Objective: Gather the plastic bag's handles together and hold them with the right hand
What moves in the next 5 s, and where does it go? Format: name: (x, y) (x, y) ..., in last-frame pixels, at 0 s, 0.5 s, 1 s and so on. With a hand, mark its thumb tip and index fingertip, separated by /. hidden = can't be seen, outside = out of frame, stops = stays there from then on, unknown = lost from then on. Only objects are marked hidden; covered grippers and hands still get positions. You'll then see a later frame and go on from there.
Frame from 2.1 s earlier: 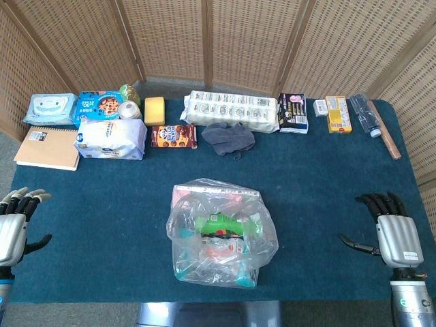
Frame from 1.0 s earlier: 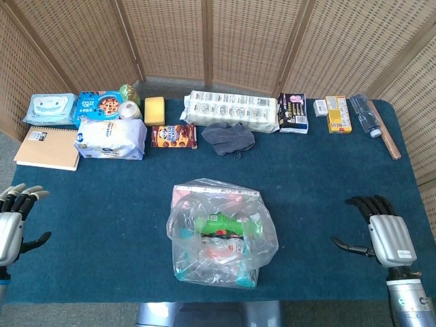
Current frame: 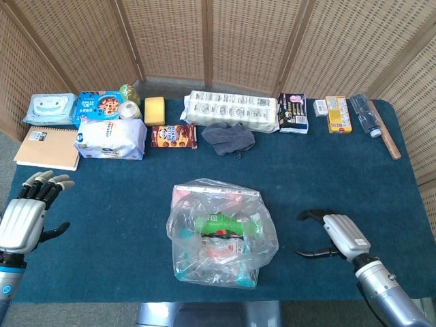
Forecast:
left robot hand: (69, 223)/(74, 183) (73, 221)/(79, 181) (73, 218)/(79, 179) (73, 218)/(79, 179) (72, 219)/(78, 179) (75, 219)/(80, 180) (76, 220)/(82, 181) (77, 221)/(84, 183) (80, 222)/(87, 183) (91, 218)/(102, 181) (118, 213)/(137, 180)
right robot hand: (295, 251)/(298, 218) (270, 258)/(272, 226) (253, 261)/(257, 228) (246, 254)/(243, 229) (242, 231)/(224, 228) (268, 199)/(238, 205) (288, 179)/(261, 184) (275, 182)/(245, 187) (257, 186)/(228, 191) (258, 190)/(240, 193) (258, 207)/(247, 202)

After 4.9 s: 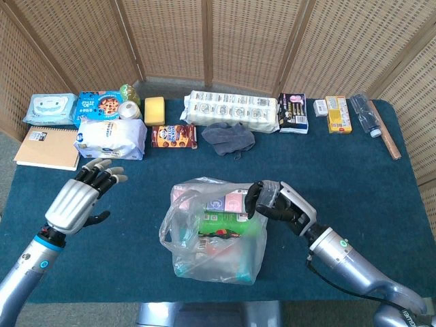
left robot hand: (110, 213)/(127, 178) (151, 215)/(174, 187) (191, 218)/(208, 198) (193, 206)/(202, 202) (194, 193)/(200, 190) (206, 185)/(222, 174) (214, 181)/(234, 163) (217, 181)/(238, 161) (217, 181)/(240, 161) (229, 180)/(255, 159) (236, 181)/(264, 160)
right robot hand: (258, 207)/(247, 202) (260, 205)/(247, 201) (264, 205)/(250, 201) (267, 200)/(253, 198) (266, 200)/(251, 198) (262, 202)/(245, 201) (268, 193)/(234, 203) (275, 185)/(223, 197) (272, 183)/(219, 196) (261, 182)/(208, 195) (257, 182)/(205, 197)

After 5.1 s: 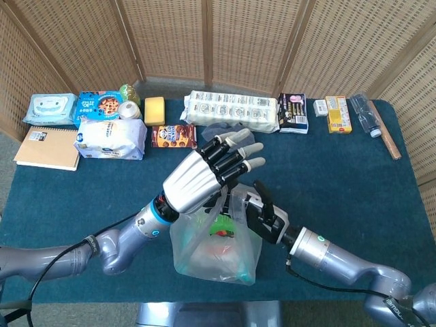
left robot hand: (237, 182)/(265, 161) (244, 186)/(278, 163) (241, 184)/(279, 155) (236, 187)/(273, 149) (229, 193)/(269, 149) (222, 198)/(268, 151) (220, 198)/(266, 152) (220, 197)/(266, 150) (219, 197)/(258, 149) (212, 194)/(247, 145) (202, 188)/(230, 134)
right robot hand: (256, 182)/(204, 198) (241, 186)/(196, 204) (238, 183)/(193, 204) (237, 185)/(192, 205) (235, 185)/(187, 208) (232, 185)/(183, 213) (231, 186)/(186, 217) (229, 188)/(197, 217) (235, 184)/(205, 211) (241, 179)/(211, 205) (237, 185)/(213, 203)

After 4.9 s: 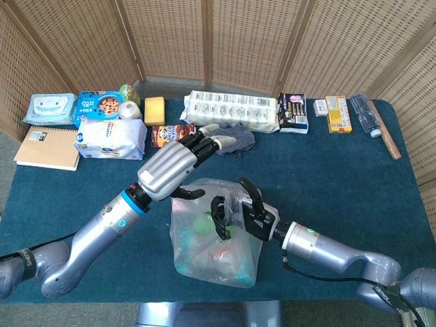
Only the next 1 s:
clear plastic bag of groceries: (215, 232) (215, 231) (218, 218)
left robot hand: (204, 191)/(236, 140) (191, 174)/(206, 111) (129, 192)/(121, 134)
right robot hand: (242, 179)/(213, 203) (218, 207)/(212, 203) (226, 182)/(225, 170)

